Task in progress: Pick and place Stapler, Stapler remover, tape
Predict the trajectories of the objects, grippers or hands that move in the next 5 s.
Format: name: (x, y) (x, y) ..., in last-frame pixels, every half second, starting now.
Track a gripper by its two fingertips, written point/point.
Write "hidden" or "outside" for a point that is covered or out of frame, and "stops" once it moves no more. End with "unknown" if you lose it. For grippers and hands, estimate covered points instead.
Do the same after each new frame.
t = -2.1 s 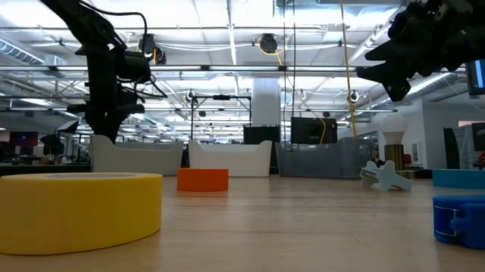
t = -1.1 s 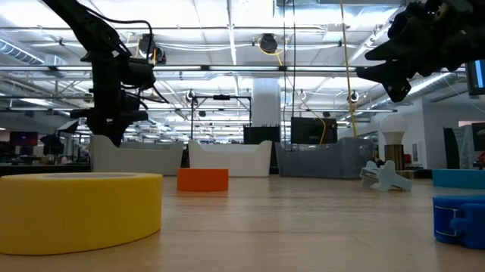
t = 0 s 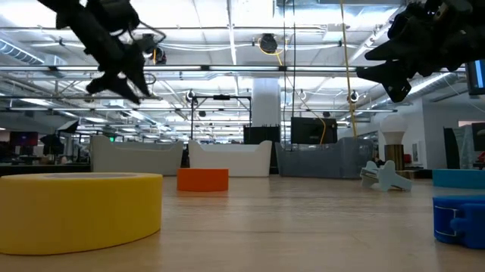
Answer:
robot's left gripper: (142, 104)/(151, 96) (171, 59)/(175, 45) (177, 35)/(178, 19) (175, 20)/(172, 3) (146, 40)/(140, 23) (133, 58)/(126, 41) stops
robot's right gripper: (364, 59)/(358, 75) (364, 59)/(358, 75) (365, 48)/(357, 65) (384, 4)/(371, 20) outside outside/(477, 25) outside outside outside outside outside

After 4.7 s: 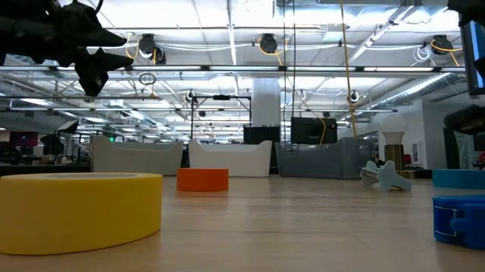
small yellow stapler: hidden hidden hidden hidden hidden hidden (393, 88) (322, 68) (252, 48) (218, 38) (215, 36)
robot's left gripper: (132, 59)/(125, 42) (132, 59)/(125, 42) (132, 59)/(125, 42) (132, 59)/(125, 42) (133, 58)/(126, 40) (135, 43)/(128, 24) (136, 25)/(127, 5) (140, 32)/(134, 13) (152, 41)/(146, 24) (171, 30)/(165, 14) (206, 36)/(205, 22)
robot's right gripper: outside outside outside outside outside outside (378, 76)/(372, 83) (296, 43)/(294, 50) (239, 41)/(239, 47) (215, 39)/(216, 45) (216, 37)/(216, 43)

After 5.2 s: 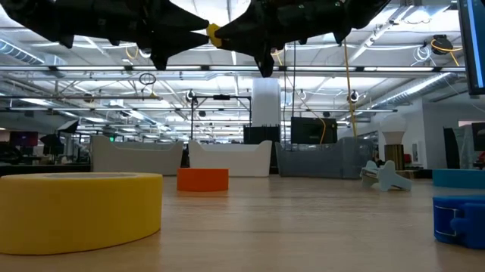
small yellow stapler: (215, 36) (215, 34) (215, 33) (214, 32) (214, 35) (214, 35) (214, 34) (214, 36) (211, 39) (179, 60) (150, 95)
robot's left gripper: (209, 36)/(208, 23) (209, 38)/(209, 26) (209, 39)/(209, 25) (209, 38)/(209, 23) (221, 39)/(222, 25) (221, 35)/(223, 19) (222, 29)/(222, 22) (222, 30)/(222, 23) (218, 35)/(218, 28) (187, 59)/(188, 54) (158, 94)/(160, 92)
robot's right gripper: (216, 37)/(216, 43) (216, 33)/(216, 40) (215, 32)/(216, 39) (215, 33)/(216, 40) (216, 37)/(216, 43) (216, 38)/(217, 44) (216, 37)/(217, 43) (216, 35)/(217, 47) (224, 43)/(225, 63) (232, 56)/(233, 76) (232, 58)/(232, 75)

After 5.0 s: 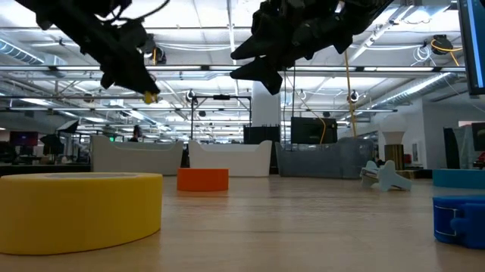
small yellow stapler: (150, 95) (129, 125) (123, 131) (118, 137) hidden hidden hidden hidden hidden hidden hidden
robot's left gripper: (158, 94)/(160, 92) (138, 126)/(140, 126) (127, 142)/(130, 141) (125, 143)/(127, 143) (109, 148)/(110, 148) (107, 149)/(108, 149) (111, 150)/(112, 150) (120, 138)/(122, 138) (142, 108)/(145, 106) (165, 52)/(164, 42) outside
robot's right gripper: (232, 58)/(232, 75) (238, 55)/(237, 71) (295, 41)/(291, 56) (322, 45)/(316, 60) (322, 46)/(317, 61) (318, 54)/(315, 67) stops

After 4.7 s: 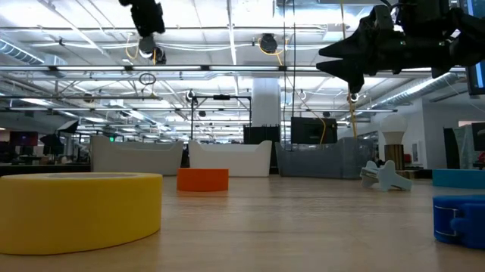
small blue stapler: (467, 221) (467, 221) (467, 221) (467, 221) (467, 221) (467, 221) (467, 221) (467, 221) (467, 221) (478, 230) (463, 225)
robot's left gripper: (164, 32)/(159, 20) outside outside outside outside (124, 27)/(115, 6) (106, 41)/(94, 22) (97, 51)/(82, 33) stops
robot's right gripper: (318, 54)/(315, 66) (317, 52)/(315, 66) (318, 61)/(317, 75) (340, 21)/(327, 40) outside/(354, 10) outside outside/(409, 23) outside/(470, 148) outside/(451, 163) outside outside/(483, 269)

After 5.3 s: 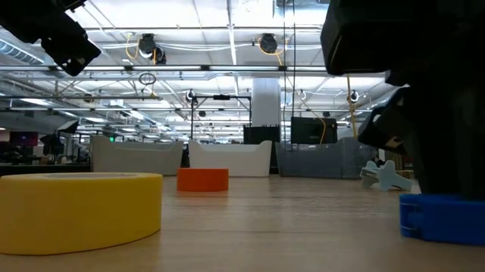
small blue stapler: (450, 219) (382, 192) (282, 110) (221, 53) (198, 33) (200, 37) (202, 41) (203, 43) (203, 44) (204, 47) (204, 51)
robot's left gripper: (98, 52)/(82, 35) (98, 51)/(83, 34) (115, 25)/(102, 4) (130, 14)/outside (172, 21)/(170, 7) (186, 31)/(187, 16) (195, 41)/(197, 26) (202, 45)/(206, 24) (206, 50)/(210, 31) (207, 45)/(209, 37) (205, 51)/(208, 44)
robot's right gripper: (471, 241)/(441, 240) (397, 219)/(389, 220) (294, 119)/(294, 123) (209, 44)/(211, 49) (198, 29)/(200, 34) (207, 46)/(210, 47) (208, 47)/(210, 49) (208, 48)/(210, 49) (208, 49)/(211, 50) (208, 47)/(210, 49) (216, 50)/(222, 54)

